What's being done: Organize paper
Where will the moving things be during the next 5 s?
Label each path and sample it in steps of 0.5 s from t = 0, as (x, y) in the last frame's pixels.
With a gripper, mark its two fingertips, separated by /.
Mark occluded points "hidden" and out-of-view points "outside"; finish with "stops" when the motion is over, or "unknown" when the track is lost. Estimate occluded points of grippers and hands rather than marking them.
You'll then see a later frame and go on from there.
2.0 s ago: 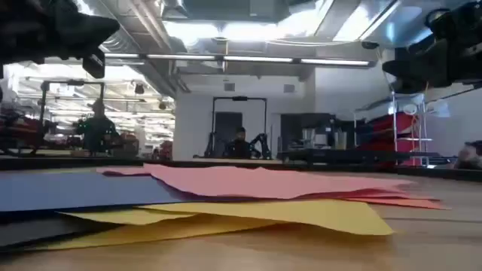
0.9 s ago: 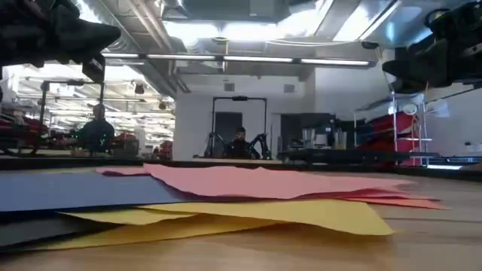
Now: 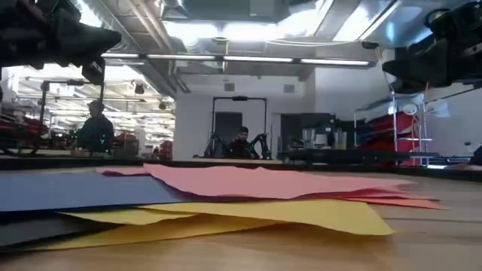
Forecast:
left gripper: (121, 35)/(120, 38) (120, 22)/(118, 25) (121, 26)/(120, 29) (143, 34)/(140, 37) (170, 73)/(167, 76) (176, 84)/(173, 87) (187, 94)/(184, 97) (191, 110)/(188, 112) (174, 127)/(169, 129) (162, 146)/(158, 147) (151, 165)/(148, 164)
right gripper: (383, 66)/(383, 69) (383, 66)/(383, 69) (382, 66)/(383, 69) (383, 43)/(384, 46) (387, 20)/(388, 23) (381, 36)/(382, 39) (372, 46)/(373, 50) (357, 64)/(357, 69) (336, 77)/(338, 81) (329, 81)/(331, 86) (326, 84)/(328, 88)

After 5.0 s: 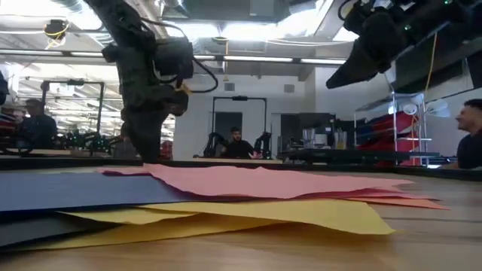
pink paper sheet: (267, 182) (267, 182) (275, 182) (287, 183) (292, 183) (295, 182) (298, 182) (256, 176) (237, 171) (282, 165) (339, 157)
left gripper: (151, 165)/(148, 164) (150, 167)/(147, 167) (161, 158)/(158, 158) (179, 141)/(176, 142) (196, 126)/(193, 127) (213, 112)/(210, 113) (230, 98)/(227, 98) (233, 95)/(230, 96) (234, 95)/(231, 96) (233, 100)/(229, 101) (227, 111)/(223, 111)
right gripper: (326, 84)/(328, 88) (326, 84)/(328, 88) (327, 85)/(329, 89) (329, 88)/(331, 91) (306, 98)/(308, 102) (277, 111)/(280, 114) (248, 124)/(251, 127) (246, 130)/(249, 133) (256, 129)/(259, 132) (294, 131)/(297, 132) (335, 131)/(338, 132)

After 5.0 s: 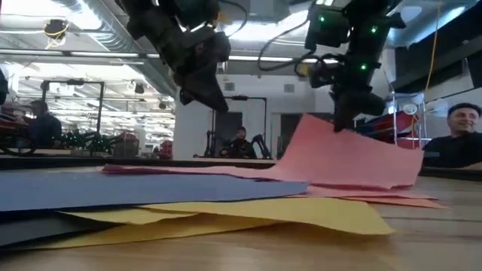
pink paper sheet: (339, 157) (355, 154) (347, 155) (345, 160) (352, 165) (360, 171) stops
pile of colored paper sheets: (192, 201) (192, 201) (192, 201) (192, 201) (192, 201) (192, 201) (192, 201) (192, 201) (192, 201) (192, 201) (181, 200)
left gripper: (227, 111)/(223, 111) (230, 109)/(226, 110) (235, 106)/(231, 107) (235, 107)/(232, 109) (234, 123)/(230, 124) (233, 138)/(229, 139) (239, 122)/(235, 124) (246, 111)/(242, 114) (249, 115)/(246, 117) (248, 156)/(244, 157) (235, 176)/(231, 176)
right gripper: (335, 131)/(338, 132) (350, 126)/(353, 126) (342, 131)/(345, 131) (341, 142)/(345, 143) (340, 142)/(348, 145) (340, 141)/(352, 148) (344, 144)/(360, 146) (370, 148)/(380, 150) (405, 165)/(411, 166) (423, 176)/(428, 176) (434, 179)/(439, 179)

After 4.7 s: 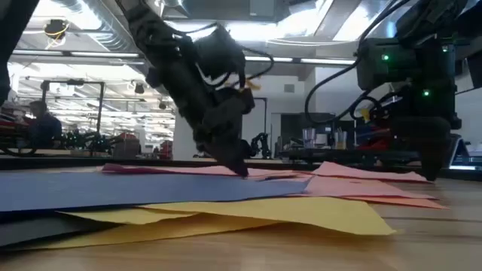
pink paper sheet: (361, 172) (361, 172) (361, 172) (362, 172) (366, 174) (384, 175) (396, 176) (396, 176) (391, 176) (382, 175) (373, 174)
pile of colored paper sheets: (192, 201) (173, 199) (154, 197) (137, 194) stops
left gripper: (247, 175)/(243, 176) (227, 176)/(223, 177) (205, 176)/(201, 176) (187, 170)/(184, 171) (193, 150)/(190, 151) (198, 147)/(195, 148) (203, 145)/(200, 146) stops
right gripper: (429, 180)/(433, 180) (438, 178)/(443, 178) (426, 173)/(431, 173) (391, 168)/(396, 168) (404, 182)/(407, 182) (434, 181)/(438, 181) (460, 172)/(465, 172) (477, 167)/(480, 167) (475, 178)/(479, 178) (459, 175)/(465, 175) (427, 164)/(431, 164)

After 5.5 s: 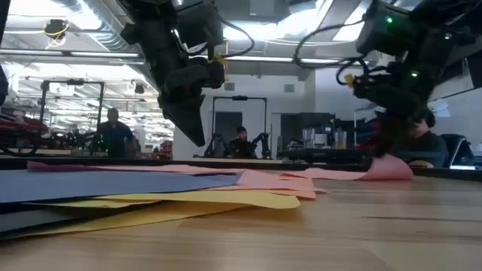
pink paper sheet: (358, 172) (373, 174) (373, 175) (373, 175) (374, 175) (379, 175) (380, 175) (380, 175) (380, 175) (384, 175) (390, 175)
right gripper: (377, 157)/(382, 156) (422, 158)/(427, 157) (420, 163)/(425, 162) (418, 168)/(423, 168) (447, 181)/(452, 181) (454, 167)/(458, 167) (393, 136)/(398, 136) (364, 154)/(369, 155) (379, 173)/(384, 173) (399, 179)/(403, 179) (409, 179)/(413, 179)

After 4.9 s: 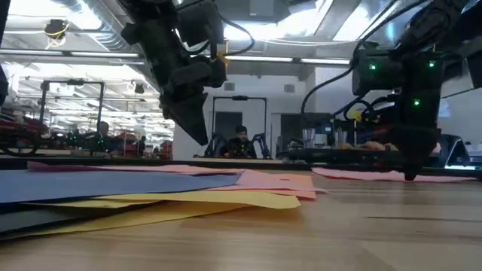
pink paper sheet: (389, 175) (392, 175) (406, 179) (407, 179) (406, 179) (407, 179) (408, 178) (402, 177) (400, 177) (398, 177) (396, 177)
right gripper: (407, 180)/(412, 180) (414, 178)/(419, 178) (403, 174)/(407, 174) (391, 178)/(395, 178) (396, 177)/(401, 177) (412, 178)/(416, 178) (410, 180)/(414, 180) (400, 178)/(404, 178) (391, 177)/(395, 177) (381, 177)/(386, 177) (376, 176)/(380, 176)

